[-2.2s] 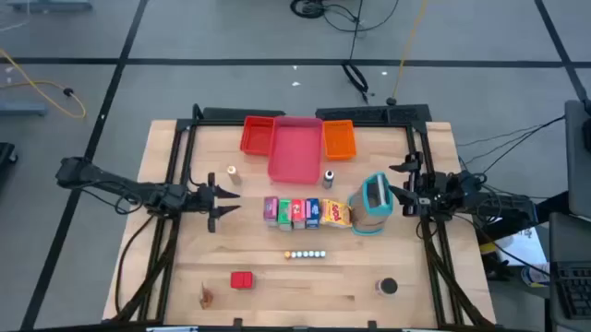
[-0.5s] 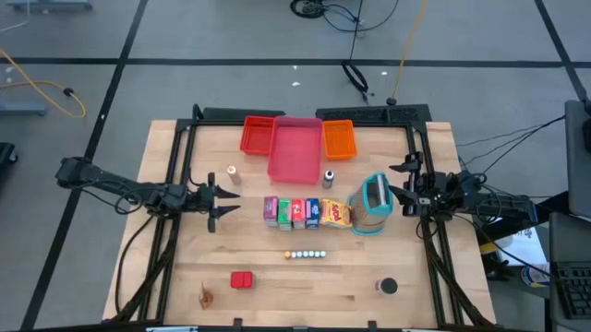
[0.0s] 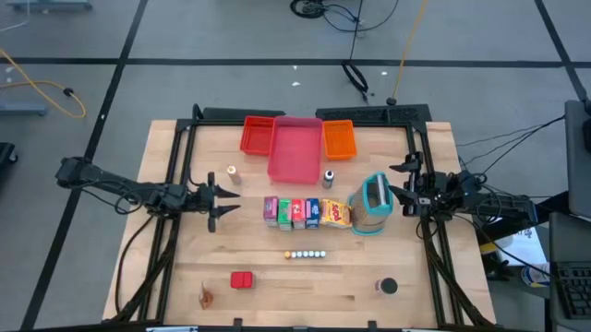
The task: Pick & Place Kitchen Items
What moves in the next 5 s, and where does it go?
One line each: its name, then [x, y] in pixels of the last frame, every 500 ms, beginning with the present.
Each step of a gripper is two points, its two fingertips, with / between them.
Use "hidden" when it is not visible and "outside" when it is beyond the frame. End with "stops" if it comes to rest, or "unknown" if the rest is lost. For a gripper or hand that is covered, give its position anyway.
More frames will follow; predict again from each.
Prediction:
robot's left gripper: [240, 197]/[241, 206] [240, 195]/[241, 205] [237, 183]/[238, 193] [236, 176]/[237, 186] [261, 169]/[263, 180] [261, 180]/[263, 191] [232, 160]/[243, 173] [220, 161]/[235, 172] [220, 166]/[236, 175] [225, 164]/[240, 173] [229, 167]/[238, 173]
robot's right gripper: [387, 187]/[388, 170] [393, 185]/[393, 167] [394, 170]/[397, 155] stops

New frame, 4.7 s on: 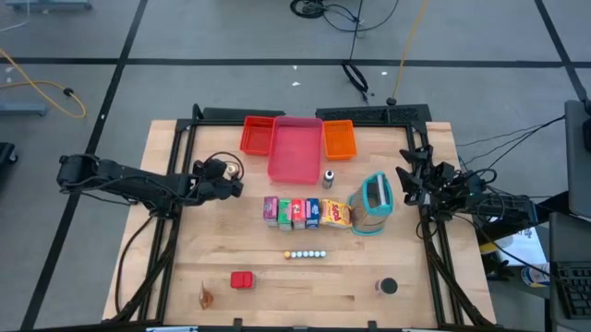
white and yellow bottle: [235, 175] [236, 173] [238, 171] [238, 142] [246, 124] [252, 120] hidden [253, 141] stops
robot's left gripper: [225, 163]/[240, 172] [231, 168]/[237, 172] [240, 165]/[246, 169] [242, 134]/[247, 138] [246, 119]/[252, 123] [252, 113]/[257, 116] [250, 111]/[256, 115] [246, 110]/[260, 117] [248, 124]/[259, 134] [251, 166]/[258, 180] [252, 217]/[255, 234]

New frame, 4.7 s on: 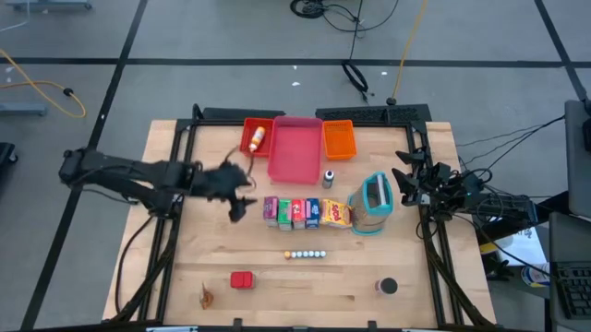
red-lidded small container: [242, 280] [242, 280] [242, 280] [242, 280] [242, 280] [242, 280] [242, 279] [242, 261] [251, 221] [269, 180] [285, 157]
robot's left gripper: [254, 188]/[258, 203] [250, 233]/[254, 250] [248, 249]/[252, 267] [240, 266]/[242, 285] [238, 269]/[241, 288] [239, 269]/[241, 288] [238, 272]/[240, 286] [233, 256]/[235, 270] [251, 204]/[254, 219] [269, 166]/[271, 180] [287, 141]/[290, 155]
robot's right gripper: [390, 171]/[394, 156] [390, 171]/[394, 156] [388, 172]/[391, 157] [388, 171]/[392, 156] [388, 171]/[392, 156] [388, 172]/[391, 156] [388, 172]/[391, 157] [388, 172]/[391, 157] [389, 159]/[395, 144] [362, 149]/[369, 133] [335, 146]/[339, 129]

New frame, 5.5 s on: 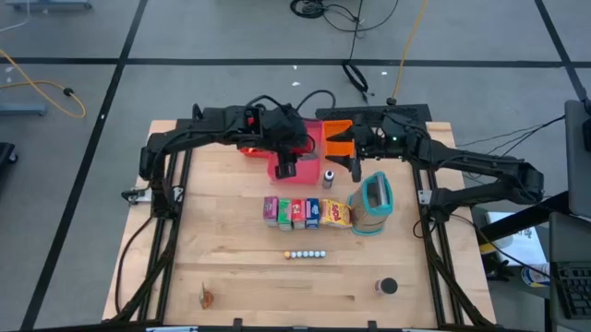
red-lidded small container: [301, 147] [306, 148] [308, 148] [312, 141] [327, 126] [335, 120] stops
robot's left gripper: [300, 140]/[302, 154] [305, 141]/[306, 155] [306, 143]/[307, 157] [298, 130]/[303, 154] [286, 141]/[290, 165] [278, 156]/[281, 181] [263, 171]/[269, 195] [264, 183]/[269, 205] stops
robot's right gripper: [325, 155]/[326, 139] [317, 157]/[318, 140] [313, 156]/[314, 145] [315, 153]/[316, 142] [335, 130]/[338, 120] [346, 118]/[350, 110] [353, 113]/[358, 107] [346, 118]/[351, 112] [337, 125]/[342, 119] stops

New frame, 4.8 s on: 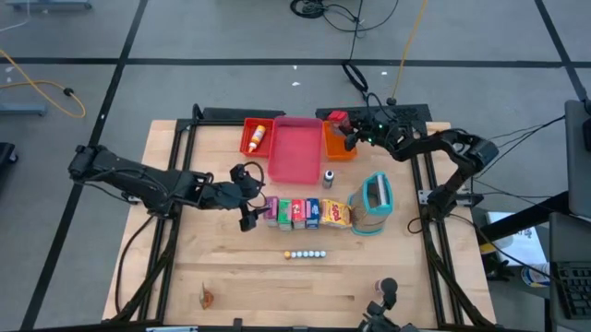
red-lidded small container: [338, 121] [339, 119] [344, 126] [344, 129] stops
robot's right gripper: [339, 123]/[345, 118] [340, 121]/[347, 115] [339, 122]/[347, 115] [336, 120]/[343, 112] [333, 142]/[337, 131] [328, 157]/[331, 146] [328, 170]/[330, 158] [327, 174]/[329, 162] [326, 177]/[327, 165] [326, 176]/[328, 164] [327, 172]/[328, 167]

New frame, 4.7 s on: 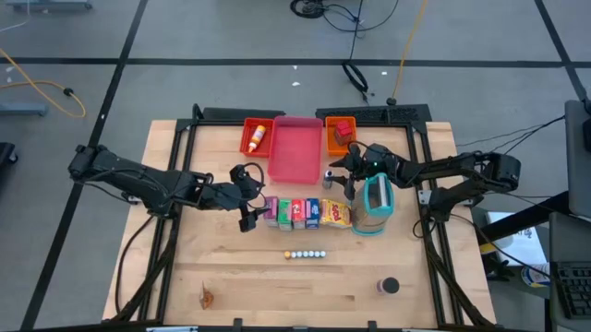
grey shaker bottle: [328, 179] [327, 176] [327, 173] [328, 165] [323, 164] [317, 164] [308, 171] [305, 172] [300, 165] [286, 150] [265, 139]
robot's left gripper: [266, 186]/[271, 208] [266, 186]/[271, 208] [266, 186]/[271, 208] [267, 185]/[273, 207] [272, 174]/[278, 196] [288, 161]/[296, 182] [309, 158]/[315, 179] [314, 168]/[316, 178] [313, 168]/[313, 173] [286, 145]/[289, 150] [269, 135]/[272, 138]
robot's right gripper: [327, 174]/[328, 164] [327, 170]/[327, 168] [328, 164]/[328, 162] [331, 155]/[331, 154] [331, 149]/[331, 147] [322, 158]/[322, 156] [313, 164]/[313, 162] [311, 164]/[311, 162] [312, 163]/[312, 160] stops

